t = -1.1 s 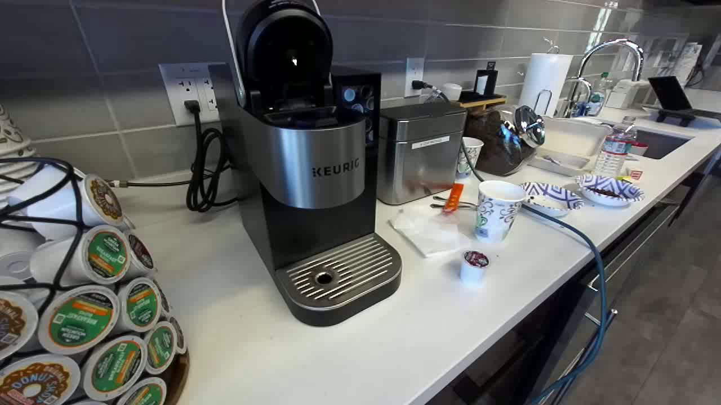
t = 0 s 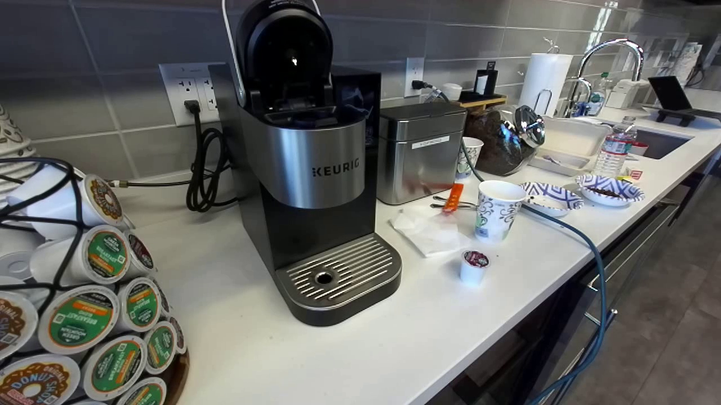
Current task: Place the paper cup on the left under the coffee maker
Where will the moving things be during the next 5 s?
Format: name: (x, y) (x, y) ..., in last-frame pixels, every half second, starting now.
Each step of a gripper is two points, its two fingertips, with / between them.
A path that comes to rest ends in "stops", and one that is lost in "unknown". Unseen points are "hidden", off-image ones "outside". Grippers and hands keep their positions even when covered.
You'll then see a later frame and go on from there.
patterned white paper cup: (498, 210) (498, 210) (498, 210) (498, 210) (498, 210) (498, 210) (498, 210) (498, 210) (492, 208) (487, 205) (462, 199)
gripper: outside (715, 162)/(671, 156) (626, 166)/(576, 163) (598, 167)/(552, 160) (561, 191)/(521, 184) (546, 200)/(514, 193) (528, 202)/(520, 200) (522, 193)/(521, 193) (541, 175)/(539, 175) (521, 179)/(519, 178) (502, 178)/(501, 178)

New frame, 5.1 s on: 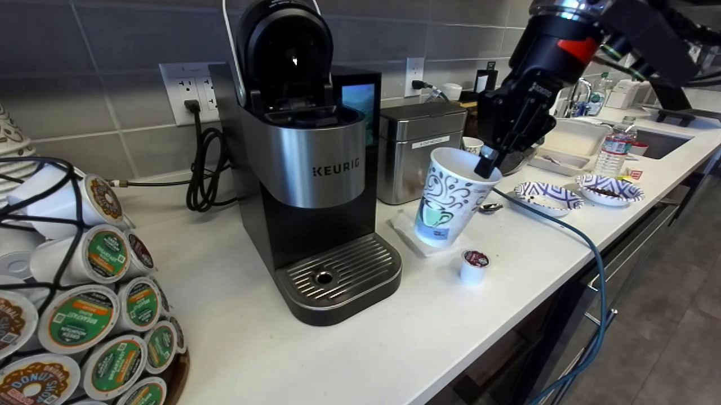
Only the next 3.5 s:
patterned white paper cup: (454, 197) (409, 210) (388, 218) (377, 226) (367, 233) (358, 240) stops
gripper: (484, 176)/(482, 175) (439, 192)/(437, 191) (415, 201)/(413, 201) (406, 207)/(404, 206) (393, 211)/(392, 211) (397, 209)/(379, 207) (416, 193)/(372, 183) (480, 165)/(439, 157)

